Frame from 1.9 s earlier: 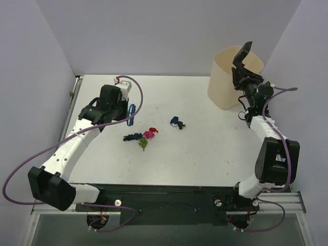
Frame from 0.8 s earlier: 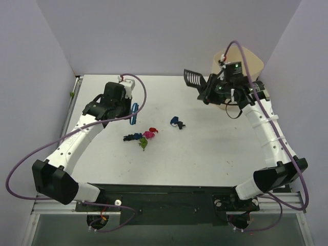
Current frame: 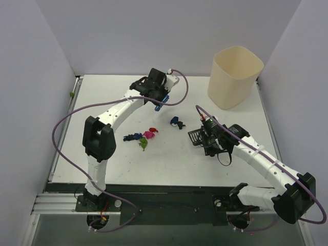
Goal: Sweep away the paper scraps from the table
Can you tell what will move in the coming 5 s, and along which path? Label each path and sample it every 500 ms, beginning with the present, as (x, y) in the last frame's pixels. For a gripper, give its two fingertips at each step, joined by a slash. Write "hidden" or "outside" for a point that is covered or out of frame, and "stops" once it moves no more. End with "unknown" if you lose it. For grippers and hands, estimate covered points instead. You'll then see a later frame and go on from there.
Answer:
blue hand brush: (161, 101) (164, 106) (171, 114) (175, 121) (176, 127) (179, 127) (184, 111) (161, 93) (135, 100) (120, 111) (123, 118)
black slotted scoop: (199, 139) (188, 142) (186, 141) (184, 140) (185, 140) (184, 138) (183, 136) (183, 131) (184, 107) (200, 76) (223, 59)
dark blue paper scrap: (174, 121) (174, 121) (174, 121) (175, 126) (178, 133) (179, 135) (179, 132) (179, 125) (178, 101) (194, 69) (218, 53)
small black paper scrap: (181, 125) (181, 125) (181, 125) (181, 128) (182, 133) (183, 135) (183, 132) (183, 126) (183, 103) (199, 72) (222, 55)
robot's left gripper: (159, 101)/(160, 102) (165, 103)/(166, 104) (172, 113)/(173, 114) (177, 118)/(177, 120) (178, 123)/(179, 124) (181, 121)/(181, 122) (181, 108)/(182, 109) (158, 90)/(159, 91) (124, 99)/(125, 99) (118, 113)/(119, 113) (120, 120)/(121, 120)
robot's right gripper: (206, 153)/(209, 152) (195, 154)/(198, 154) (193, 156)/(196, 155) (192, 153)/(194, 152) (193, 153)/(195, 153) (191, 150)/(193, 149) (191, 151)/(193, 150) (191, 146)/(194, 146) (186, 126)/(188, 125) (201, 95)/(204, 95) (220, 77)/(223, 78)

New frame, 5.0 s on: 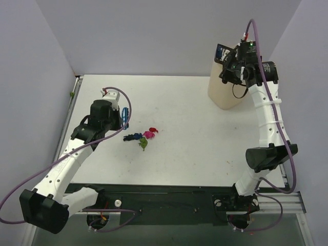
blue hand brush: (124, 118) (124, 117) (124, 117) (125, 117) (125, 117) (124, 118) (120, 119) (120, 124) (125, 132) (129, 135) (135, 137)
black slotted scoop: (224, 58) (236, 63) (236, 53) (221, 43) (195, 53) (178, 116) (175, 134) (166, 148) (161, 160) (160, 158) (158, 157)
dark blue paper scrap: (220, 52) (238, 57) hidden hidden hidden hidden hidden hidden hidden hidden hidden
small black paper scrap: (224, 54) (239, 61) hidden hidden hidden hidden hidden hidden hidden hidden hidden
long black paper scrap: (129, 137) (129, 137) (129, 137) (129, 137) (129, 137) (129, 137) (129, 137) (129, 137) (129, 137) (131, 139) (137, 142)
robot's left gripper: (120, 120)/(121, 120) (120, 120)/(121, 120) (120, 120)/(122, 120) (120, 120)/(122, 120) (120, 120)/(122, 121) (120, 120)/(122, 120) (117, 118)/(118, 118) (115, 127)/(117, 128) (126, 128)/(127, 129) (130, 131)/(131, 132) (135, 133)/(136, 134)
robot's right gripper: (221, 76)/(223, 77) (228, 74)/(229, 76) (230, 56)/(229, 58) (228, 57)/(227, 60) (191, 70)/(193, 71) (189, 133)/(191, 132) (185, 150)/(187, 149) (174, 163)/(176, 161) (175, 171)/(177, 169) (172, 168)/(174, 166) (170, 167)/(172, 165)

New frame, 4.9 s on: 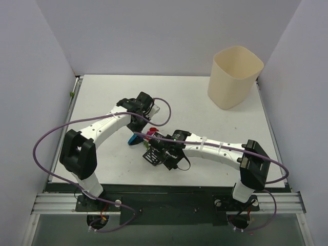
blue hand brush: (134, 137) (140, 138) (149, 143) (151, 138) (151, 139) (144, 123) (126, 120) stops
black slotted scoop: (157, 157) (159, 154) (158, 154) (160, 151) (161, 151) (161, 147) (167, 116) (202, 85) (224, 67) (228, 58) (230, 49)
long black paper scrap: (136, 141) (142, 143) (153, 149) (156, 147) (156, 147) (157, 143) (163, 113) (199, 81) (223, 62) (229, 54) hidden
blue paper scrap: (140, 138) (147, 139) hidden hidden hidden hidden (170, 131) stops
pink paper scrap: (150, 134) (154, 133) (160, 132) stops
green paper scrap: (147, 144) (151, 143) hidden hidden hidden hidden (173, 144) stops
robot's left gripper: (135, 133)/(136, 133) (141, 135)/(142, 136) (149, 137)/(150, 138) (149, 133)/(150, 134) (150, 134)/(151, 135) (139, 120)/(140, 121) (121, 120)/(122, 120) (120, 123)/(121, 123) stops
robot's right gripper: (170, 167)/(171, 165) (170, 164)/(172, 162) (170, 164)/(172, 162) (174, 163)/(176, 162) (174, 163)/(176, 161) (174, 161)/(176, 159) (176, 135)/(179, 134) (208, 99)/(211, 99) (221, 81)/(223, 82) (220, 68)/(220, 71) (225, 53)/(224, 55)

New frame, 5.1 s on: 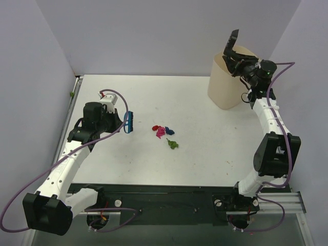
blue hand brush: (127, 122) (127, 122) (130, 122) (133, 115) (140, 118) (150, 121) (161, 124) (167, 129) (171, 136) (171, 135) (166, 119)
black slotted scoop: (230, 47) (217, 51) (187, 110) (193, 143) (188, 157) (180, 160) (179, 157) (178, 155) (178, 153) (179, 151) (177, 146)
blue paper scrap: (170, 131) (170, 131) (170, 131) (170, 131) (170, 131) (170, 132) (171, 134) (173, 138) hidden hidden hidden
pink paper scrap: (161, 132) (161, 132) (161, 132) (161, 132) (161, 132) (161, 133) (163, 136) (168, 141) (173, 148) (176, 151) (175, 147)
red paper scrap: (156, 128) (156, 128) (156, 128) (156, 128) (156, 128) (157, 129) (161, 132) (165, 138) (170, 145) (173, 148) (171, 143)
robot's left gripper: (122, 124)/(123, 124) (122, 124)/(123, 124) (125, 124)/(126, 124) (131, 112)/(132, 113) (141, 114)/(142, 115) (150, 117)/(151, 118) (160, 121)/(161, 122) (167, 126)/(167, 127) (170, 132)/(171, 133) (171, 129)/(172, 130) (163, 114)/(164, 114)
robot's right gripper: (225, 52)/(224, 54) (211, 57)/(212, 60) (195, 132)/(198, 132) (202, 160)/(205, 158) (199, 174)/(202, 172) (189, 176)/(191, 175) (187, 172)/(190, 171) (188, 168)/(190, 167) (188, 166)/(190, 165) (190, 166)/(193, 164) (188, 162)/(191, 161)

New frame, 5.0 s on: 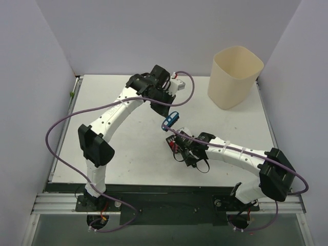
blue hand brush: (169, 119) (138, 119) (128, 125) (128, 125) (129, 125) (129, 126) (129, 126) (129, 126) (130, 126) stops
black slotted scoop: (177, 146) (181, 127) (193, 90) (218, 70) (230, 63) (233, 54) (237, 43) (239, 41) (218, 51) (196, 69) (193, 114)
blue paper scrap: hidden hidden (198, 78) (222, 64) (235, 60) (236, 53) hidden hidden hidden hidden hidden
pink paper scrap: (175, 148) (178, 127) (190, 90) (217, 69) (229, 61) (234, 53) hidden hidden hidden hidden hidden
red paper scrap: (172, 144) (175, 123) (188, 85) (215, 65) (228, 56) (234, 48) hidden hidden hidden hidden hidden
robot's left gripper: (166, 115)/(167, 116) (124, 116)/(126, 116) (122, 127)/(124, 127) (124, 126)/(125, 126) (125, 126)/(126, 127) (125, 126)/(126, 127) stops
robot's right gripper: (189, 163)/(191, 162) (185, 149)/(187, 148) (196, 111)/(199, 111) (217, 88)/(220, 89) (222, 78)/(224, 80) (224, 64)/(224, 66) (230, 49)/(228, 51) (233, 48)/(231, 50) (223, 60)/(223, 63) (194, 91)/(196, 92) (196, 130)/(199, 130)

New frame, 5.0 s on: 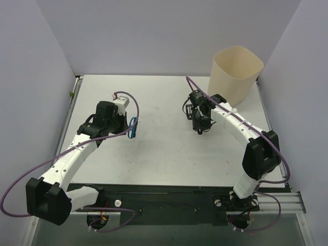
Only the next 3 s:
blue hand brush: (131, 127) (134, 126) (143, 119) (158, 113) (156, 116) stops
robot's left gripper: (127, 128)/(128, 128) (129, 130)/(130, 130) (139, 118)/(141, 118) (151, 110)/(155, 109) (130, 104)/(144, 101) (111, 124)/(127, 123) (112, 126)/(128, 126)
robot's right gripper: (196, 130)/(199, 130) (191, 123)/(193, 123) (187, 120)/(196, 120) (204, 121)/(214, 122) (209, 124)/(220, 126) (221, 133)/(232, 135) (226, 138)/(237, 142)

